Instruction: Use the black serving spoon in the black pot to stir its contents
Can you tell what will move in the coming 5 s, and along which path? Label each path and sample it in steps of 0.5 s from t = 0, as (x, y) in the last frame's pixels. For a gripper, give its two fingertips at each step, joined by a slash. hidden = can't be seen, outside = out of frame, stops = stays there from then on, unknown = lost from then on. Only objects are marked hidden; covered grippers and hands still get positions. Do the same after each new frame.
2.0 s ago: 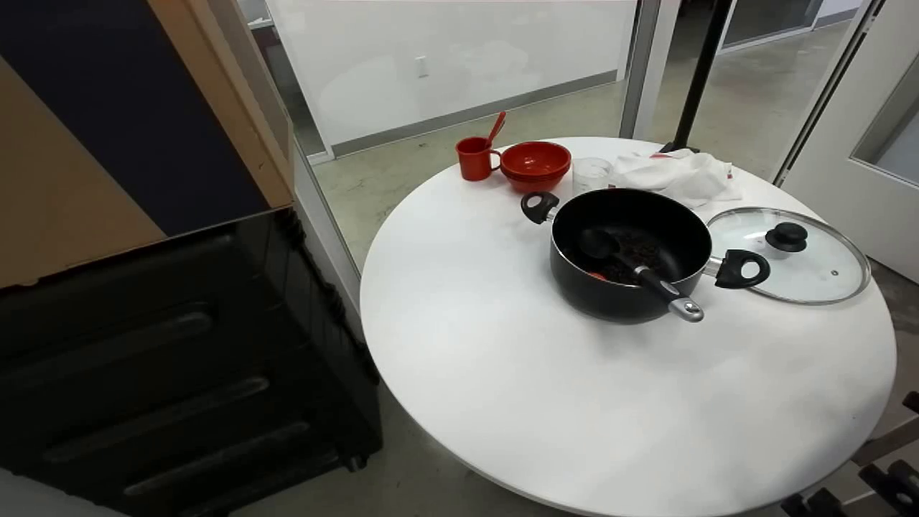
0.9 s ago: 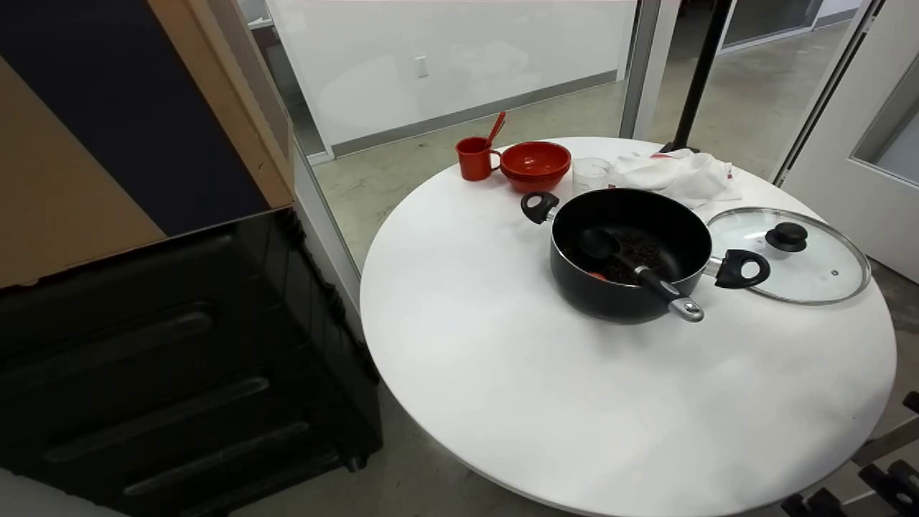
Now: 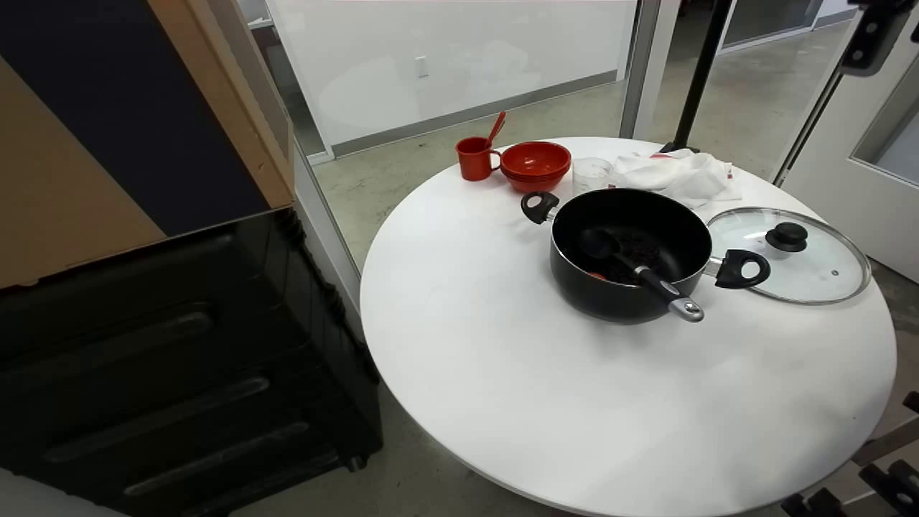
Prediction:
gripper: outside/(858, 72) (879, 141)/(823, 180) (862, 185)/(814, 233) (875, 187)/(825, 236) (863, 218)/(811, 265) (768, 239)/(719, 280) (734, 270)/(686, 310) (709, 276)/(660, 314) (699, 279)/(651, 313) (681, 297)/(658, 313) (670, 307)/(669, 307)

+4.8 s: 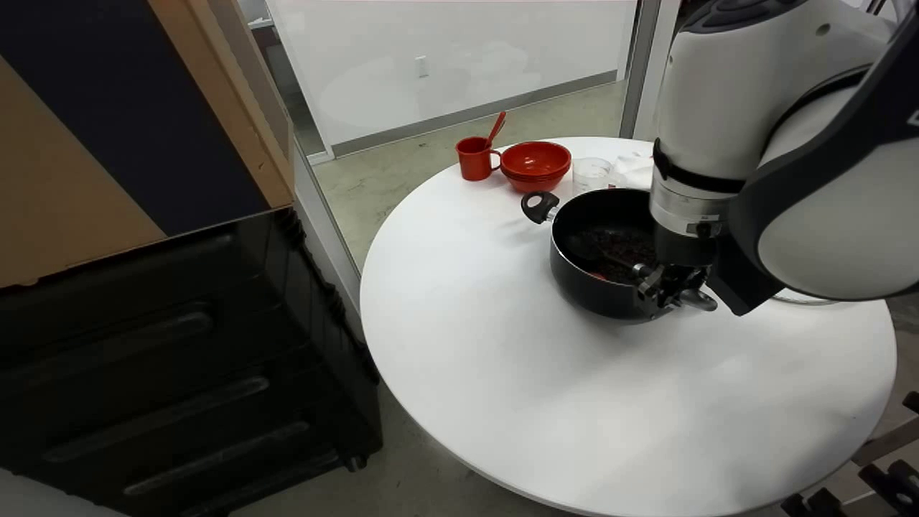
black serving spoon: (638, 270) (635, 270) (636, 273) (637, 276) (655, 276) (687, 275) (719, 273) (726, 265) (714, 253) (703, 241) (674, 233)
black two-handled pot: (632, 253) (632, 253) (631, 253) (631, 253) (633, 257) (639, 264) (644, 271) stops
red tomato: (595, 286) (595, 286) (595, 286) (595, 286) (611, 289) (641, 296) (671, 302) (683, 297) (682, 284) (681, 271) (680, 274)
gripper: (676, 302)/(663, 310) (671, 305)/(666, 309) (691, 290)/(656, 313) (679, 294)/(661, 305) (680, 292)/(661, 304) (735, 302)/(714, 316) (810, 271)/(785, 288) (805, 240)/(775, 254) (773, 238)/(746, 249) (759, 216)/(732, 225) (723, 211)/(698, 220)

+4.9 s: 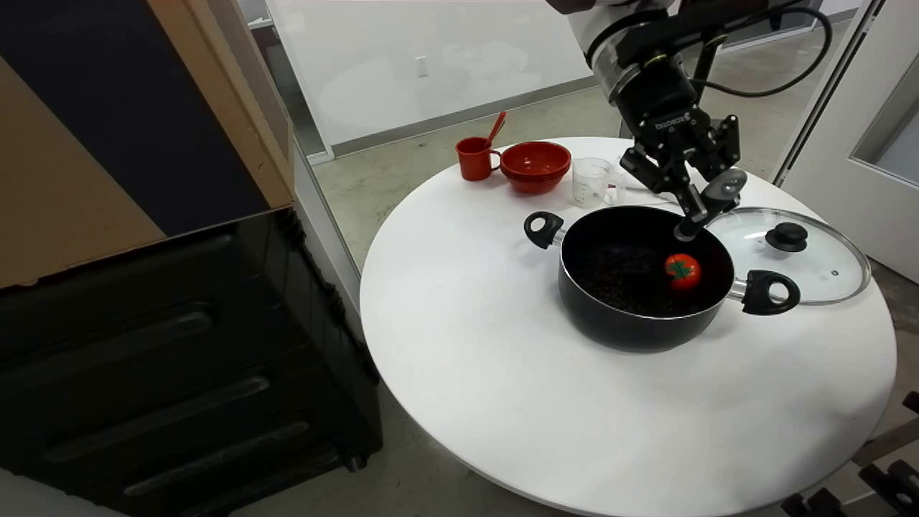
black serving spoon: (684, 234) (650, 230) (645, 234) (675, 228) (706, 221) (732, 208) (748, 182) (760, 216) (755, 227) (721, 205) (699, 218)
red tomato: (681, 271) (679, 280) (679, 280) (679, 281) (679, 281) (679, 281) (679, 281) (667, 315) stops
gripper: (734, 210)/(708, 219) (699, 209)/(675, 218) (697, 210)/(673, 219) (708, 241)/(687, 252) (770, 222)/(750, 234) (831, 150)/(805, 157) (835, 145)/(807, 150) (842, 182)/(813, 189) (837, 197)/(808, 204) (791, 176)/(763, 182) (763, 195)/(736, 201)

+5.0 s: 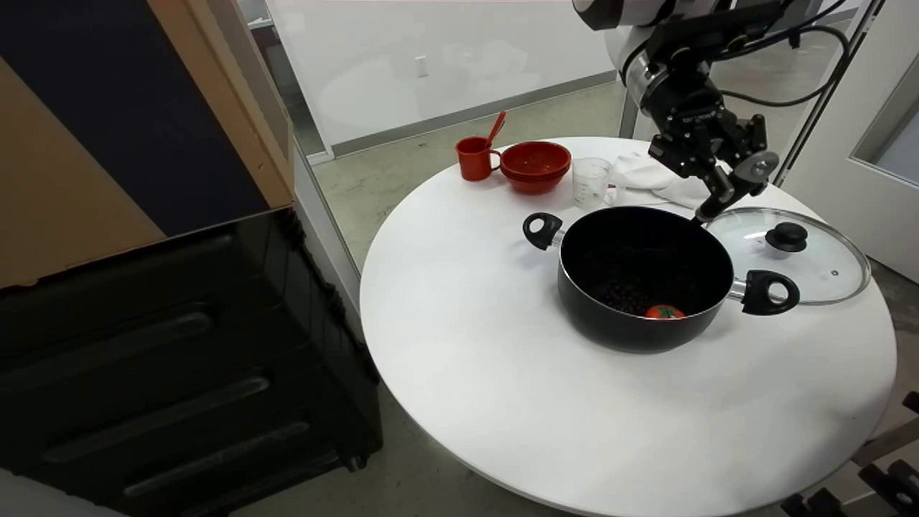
black serving spoon: (699, 218) (681, 232) (663, 246) (642, 270) (670, 268) (747, 201) (802, 182) (828, 200) (836, 217) (821, 244) (788, 263)
black two-handled pot: (646, 276) (646, 276) (646, 276) (646, 276) (646, 276) (646, 276) (646, 276) (652, 276) (662, 277) stops
red tomato: (665, 319) (665, 319) (665, 319) (665, 319) (665, 319) (665, 319) (665, 319) (672, 319) (684, 319) (692, 319) (692, 319)
gripper: (763, 195)/(736, 201) (747, 232)/(721, 239) (729, 242)/(704, 249) (701, 279)/(676, 288) (736, 270)/(712, 282) (853, 172)/(825, 181) outside/(896, 150) outside outside outside outside/(900, 264)

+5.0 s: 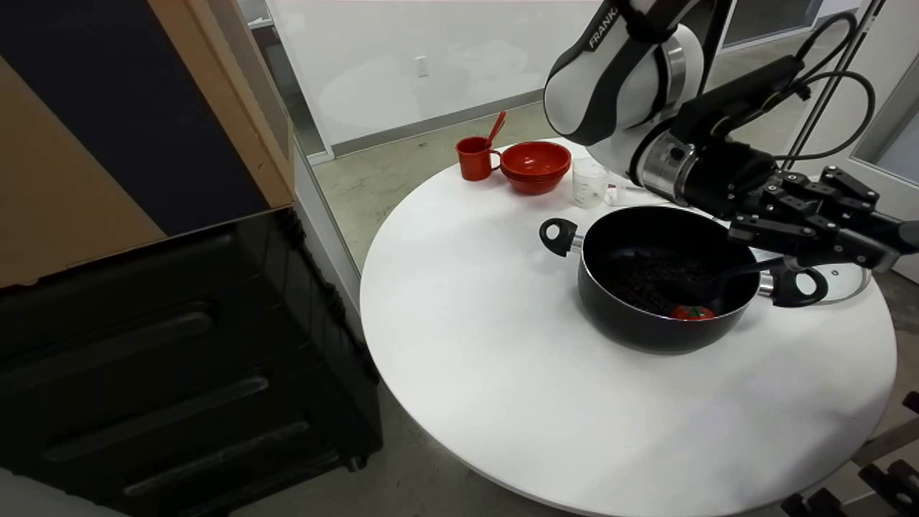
black serving spoon: (788, 263) (764, 268) (728, 252) (692, 235) (671, 245) (686, 264) (723, 288) (771, 261) (798, 236) (791, 234) (764, 242)
gripper: outside/(900, 264) (866, 267)/(836, 280) (822, 283)/(792, 294) (753, 243)/(724, 247) (720, 246)/(692, 250) (726, 288)/(699, 296) (794, 311)/(772, 326) (891, 236)/(870, 250) outside/(897, 213) (899, 199)/(865, 204) (854, 248)/(824, 251)

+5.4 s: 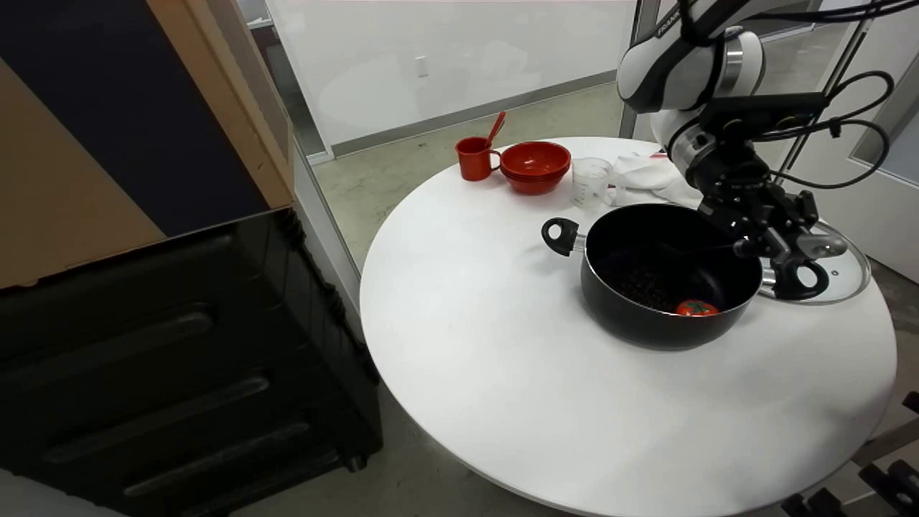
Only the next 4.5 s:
black serving spoon: (742, 248) (693, 273) (691, 283) (719, 256) (734, 241) (712, 221) (676, 227) (661, 254) (700, 261) (744, 222)
gripper: (819, 260)/(792, 262) (768, 283)/(743, 287) (765, 300)/(740, 305) (805, 249)/(779, 251) (818, 222)/(789, 220) (785, 200)/(756, 197) (736, 217)/(709, 214) (714, 265)/(688, 265) (786, 263)/(761, 265) (860, 189)/(831, 187)

